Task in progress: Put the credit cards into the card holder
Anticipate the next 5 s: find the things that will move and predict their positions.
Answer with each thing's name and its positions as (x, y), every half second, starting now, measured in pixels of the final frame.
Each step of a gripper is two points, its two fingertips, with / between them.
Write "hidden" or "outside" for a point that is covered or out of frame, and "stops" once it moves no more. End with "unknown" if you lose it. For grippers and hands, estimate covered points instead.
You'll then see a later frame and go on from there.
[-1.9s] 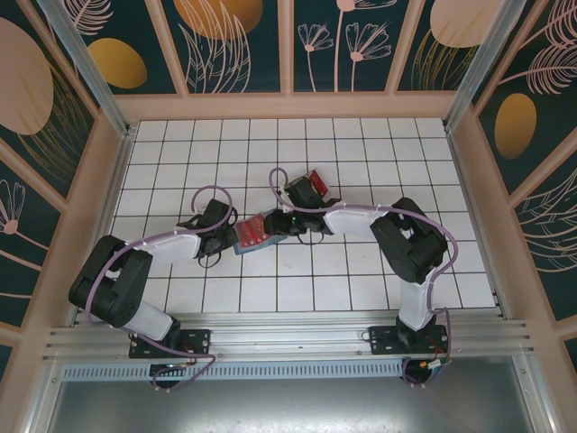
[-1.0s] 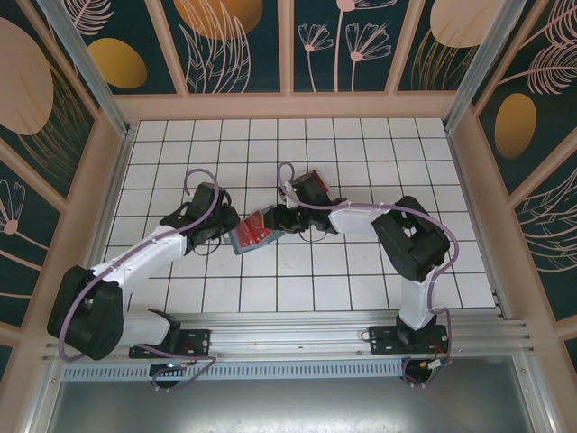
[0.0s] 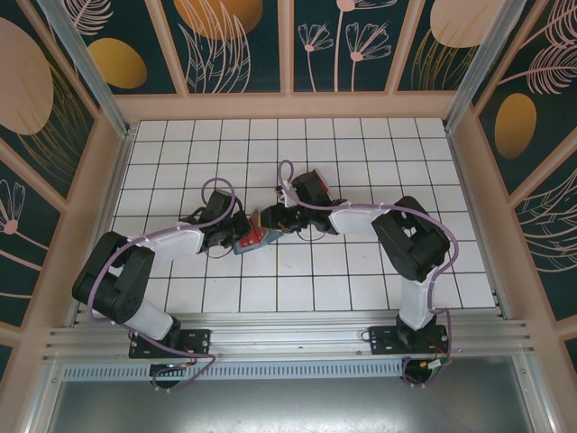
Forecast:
red credit card: (258, 225) (253, 228) (247, 232) stops
robot's left gripper: (247, 228)/(247, 228) (244, 228)/(244, 227) (227, 225)/(227, 224) (236, 215)/(238, 213) (268, 194)/(276, 190) (284, 196)/(292, 191) (286, 200)/(295, 196) stops
robot's right gripper: (259, 223)/(265, 225) (251, 230)/(258, 232) (245, 231)/(251, 232) (278, 196)/(286, 197) (327, 177)/(339, 178) (322, 178)/(334, 178) (316, 181)/(328, 181) (318, 184)/(331, 184) (319, 178)/(332, 177) (317, 180)/(330, 180) (319, 183)/(332, 182)

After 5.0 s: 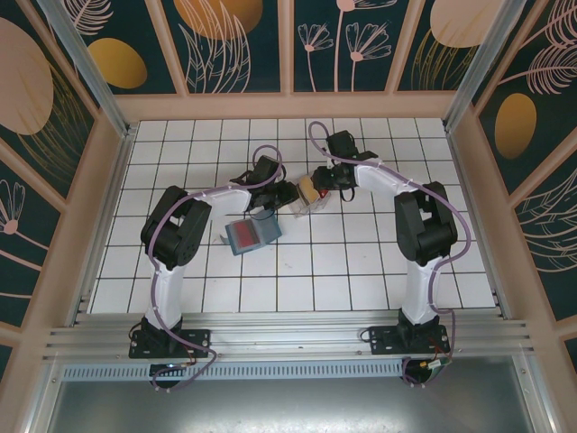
red credit card: (319, 184) (320, 183) (321, 182) (320, 178) (319, 171) (307, 185) (276, 213) (267, 225) (264, 226) stops
robot's left gripper: (287, 200)/(295, 196) (287, 200)/(295, 196) (287, 200)/(295, 196) (287, 200)/(295, 196) (285, 202)/(293, 197) (268, 190)/(277, 186) (229, 233)/(238, 228) (224, 248)/(230, 245) stops
robot's right gripper: (319, 183)/(332, 182) (322, 179)/(333, 179) (324, 178)/(330, 178) (326, 172)/(327, 172) (325, 170)/(325, 170) (311, 182)/(312, 182) (274, 211)/(275, 211) (268, 223)/(268, 223) stops

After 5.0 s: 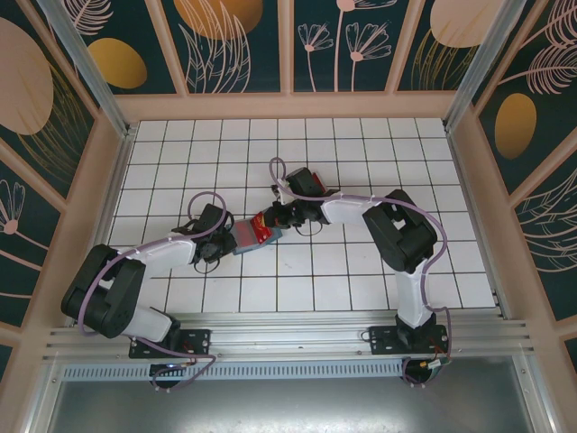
red credit card: (262, 226) (263, 226) (263, 226) (264, 226) (263, 226) (262, 226) (261, 226) (259, 225) (257, 225) (252, 224) (250, 224)
robot's right gripper: (264, 224)/(264, 224) (264, 223)/(264, 223) (265, 224)/(266, 224) (266, 223)/(267, 223) (265, 223)/(265, 223) (263, 224)/(264, 224) (263, 224)/(263, 224) (263, 222)/(263, 222) (261, 222)/(261, 222) (254, 222)/(254, 222) (251, 222)/(251, 222)

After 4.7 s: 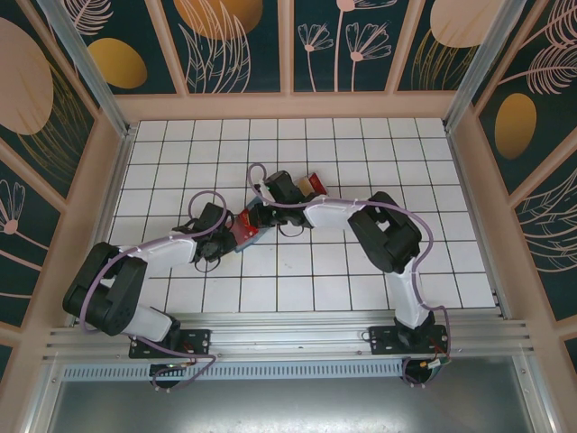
robot's right gripper: (250, 221)/(250, 221) (254, 222)/(254, 222) (256, 223)/(256, 223) (256, 224)/(256, 224) (254, 225)/(254, 225) (250, 228)/(252, 227) (254, 229)/(261, 228) (258, 225)/(266, 223) (253, 229)/(263, 226) (253, 232)/(263, 229) (244, 233)/(255, 230)

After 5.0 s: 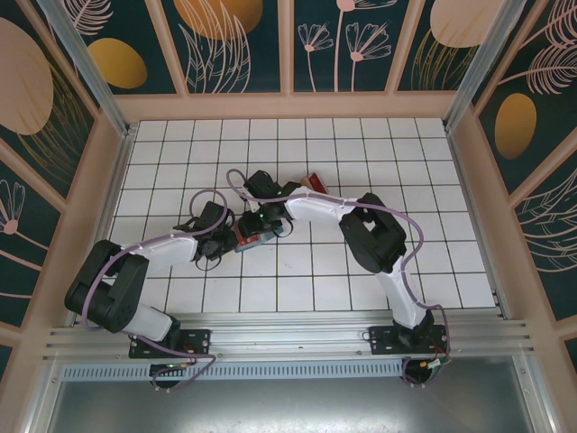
red credit card: (247, 231) (250, 231) (250, 231) (250, 232) (254, 230) (258, 228) stops
robot's left gripper: (228, 245)/(232, 242) (227, 239)/(235, 234) (229, 208)/(236, 204) (229, 222)/(236, 219) (227, 242)/(233, 239) (243, 247)/(248, 244) (250, 237)/(257, 233) (260, 208)/(271, 202) (278, 195)/(288, 191) (283, 191)/(292, 187) (284, 194)/(293, 189)
robot's right gripper: (244, 233)/(255, 230) (253, 229)/(264, 226) (271, 242)/(279, 241) (268, 245)/(276, 244) (253, 218)/(261, 217) (245, 215)/(252, 213) (248, 199)/(259, 197) (303, 178)/(318, 178) (322, 184)/(337, 185) stops

